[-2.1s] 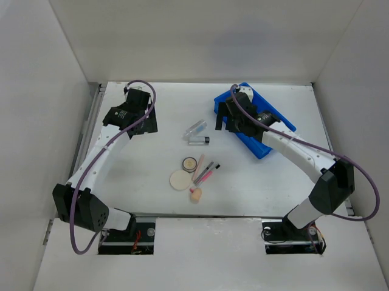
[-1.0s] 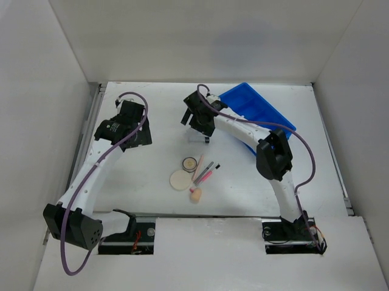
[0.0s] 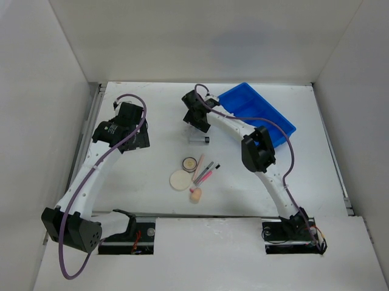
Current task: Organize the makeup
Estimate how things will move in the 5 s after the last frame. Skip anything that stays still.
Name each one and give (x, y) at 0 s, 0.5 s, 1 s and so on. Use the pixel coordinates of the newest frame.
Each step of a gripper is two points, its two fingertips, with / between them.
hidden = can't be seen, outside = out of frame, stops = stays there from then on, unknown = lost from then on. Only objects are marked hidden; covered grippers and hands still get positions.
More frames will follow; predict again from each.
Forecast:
clear plastic bottle: (195, 129) (193, 128) (201, 92) (223, 93) (236, 103) stops
clear bottle with black cap: (199, 140) (199, 141) (199, 140) (199, 140) (199, 140) (199, 140) (199, 140) (197, 136) (198, 129) (206, 114) (215, 103)
robot's left gripper: (116, 148)/(141, 144) (116, 148)/(141, 144) (115, 147)/(140, 143) (115, 146)/(140, 142) (119, 147)/(143, 143) (167, 130)/(186, 136) (189, 133)/(203, 144) (192, 133)/(205, 144) (196, 136)/(197, 137) (209, 108)/(214, 111) (218, 97)/(223, 100)
robot's right gripper: (190, 123)/(202, 129) (191, 124)/(198, 128) (200, 86)/(207, 91) (238, 81)/(244, 86) (233, 82)/(245, 92) (246, 84)/(260, 94) (288, 99)/(303, 113) (289, 108)/(304, 120) (289, 109)/(305, 122) (293, 106)/(309, 118) (294, 107)/(310, 120)

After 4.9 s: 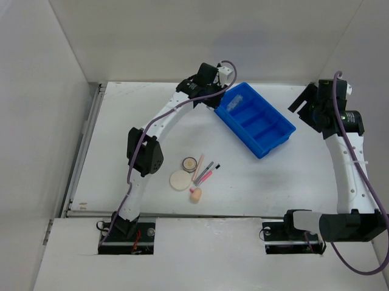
clear bottle with black cap: (213, 103) (224, 102) (232, 102) hidden (229, 101) stops
round black-rimmed powder jar: (190, 164) (190, 164) (190, 164) (190, 164) (190, 164) (190, 164) (189, 164) (189, 164) (188, 164) (186, 164) (201, 144)
robot's left gripper: (214, 101)/(219, 104) (227, 92)/(232, 94) (226, 90)/(240, 95) (220, 87)/(240, 95) (184, 139)/(205, 145) (179, 159)/(200, 166) (181, 161)/(199, 166) (182, 160)/(201, 165) (179, 161)/(197, 164) (180, 164)/(194, 166) (199, 137)/(211, 140)
robot's right gripper: (293, 107)/(309, 120) (294, 110)/(311, 123) (292, 118)/(309, 131) (292, 120)/(309, 132) (288, 129)/(304, 141) (286, 130)/(302, 141) stops

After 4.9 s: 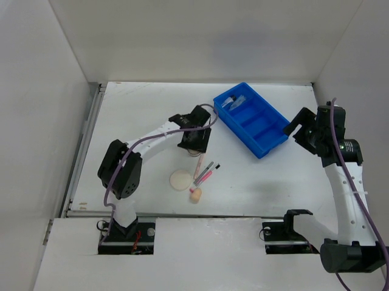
round black-rimmed powder jar: (194, 149) (230, 119) hidden (242, 115) stops
beige makeup sponge: (196, 195) (196, 195) (196, 195) (196, 195) (196, 195) (196, 195) (197, 193) (221, 171) (261, 135) (271, 133) (265, 140)
robot's left gripper: (190, 149)/(202, 151) (232, 106)/(243, 109) (242, 105)/(252, 107) (240, 101)/(253, 103) (215, 95)/(232, 97) (146, 132)/(167, 129) (133, 137)/(155, 134) (134, 137)/(157, 134) (137, 138)/(159, 135) (137, 138)/(160, 136) (131, 139)/(154, 135)
robot's right gripper: (285, 129)/(301, 140) (284, 131)/(300, 142) (285, 133)/(300, 145) (285, 137)/(301, 148) (267, 137)/(283, 146) (198, 191)/(216, 185) (192, 198)/(203, 194) (204, 178)/(206, 178) (263, 130)/(264, 131) (264, 128)/(281, 134) (207, 144)/(223, 143)

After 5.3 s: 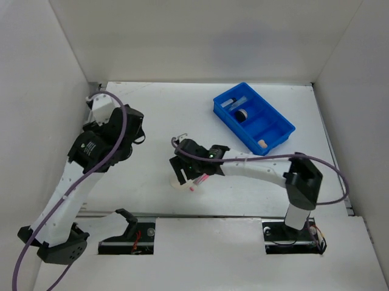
round cream powder puff: (181, 180) (181, 180) (185, 161) (226, 131) (270, 124) (272, 128) (273, 132) stops
robot's left gripper: (110, 137)/(132, 127) (92, 144)/(113, 129) (92, 144)/(114, 130) (95, 143)/(117, 129) (100, 141)/(122, 129) (102, 140)/(124, 128) (105, 139)/(127, 127) (103, 139)/(126, 128) (106, 138)/(128, 128) (104, 139)/(127, 128) (103, 140)/(125, 129)
robot's right gripper: (179, 178)/(194, 170) (175, 179)/(187, 170) (181, 171)/(181, 171) (250, 102)/(250, 102) (283, 129)/(283, 129) (274, 120)/(288, 127) (265, 123)/(265, 123) (273, 132)/(273, 132) (272, 102)/(273, 103) (209, 160)/(218, 160) (192, 162)/(202, 164)

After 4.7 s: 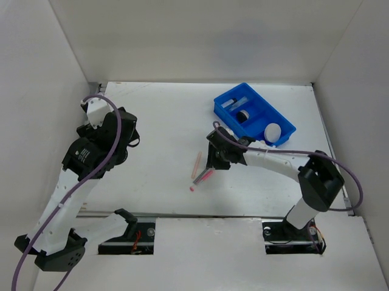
peach makeup stick: (196, 165) (195, 164) (200, 156) (238, 117) (251, 119) (255, 127) stops
pink makeup brush: (201, 181) (201, 181) (201, 181) (201, 181) (201, 181) (201, 181) (201, 181) (201, 180) (201, 180) (208, 179) (219, 172)
robot's right gripper: (207, 167)/(215, 168) (190, 163)/(200, 164) (192, 161)/(193, 162) (234, 108)/(234, 109) (260, 118)/(261, 119) (255, 113)/(263, 122) (214, 159)/(223, 160) (206, 180)/(214, 182) (201, 176)/(207, 177) (209, 175)/(211, 175) (221, 168)/(222, 168)

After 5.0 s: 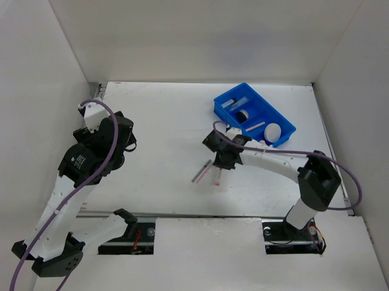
pink makeup brush: (219, 172) (233, 152) (247, 132) (255, 123) stops
thin pink brow brush with black head: (206, 172) (206, 172) (206, 172) (206, 172) (206, 172) (205, 171) (210, 170) (214, 166) (247, 128) (258, 120) (258, 121)
robot's right gripper: (222, 165)/(223, 165) (258, 113)/(259, 114) (260, 107)/(268, 113) (223, 139)/(233, 143) (208, 171)/(216, 173) (202, 167)/(210, 168) (212, 166)/(213, 166) (216, 159)/(216, 159) (260, 111)/(260, 111) (259, 108)/(265, 113) (206, 146)/(219, 148)

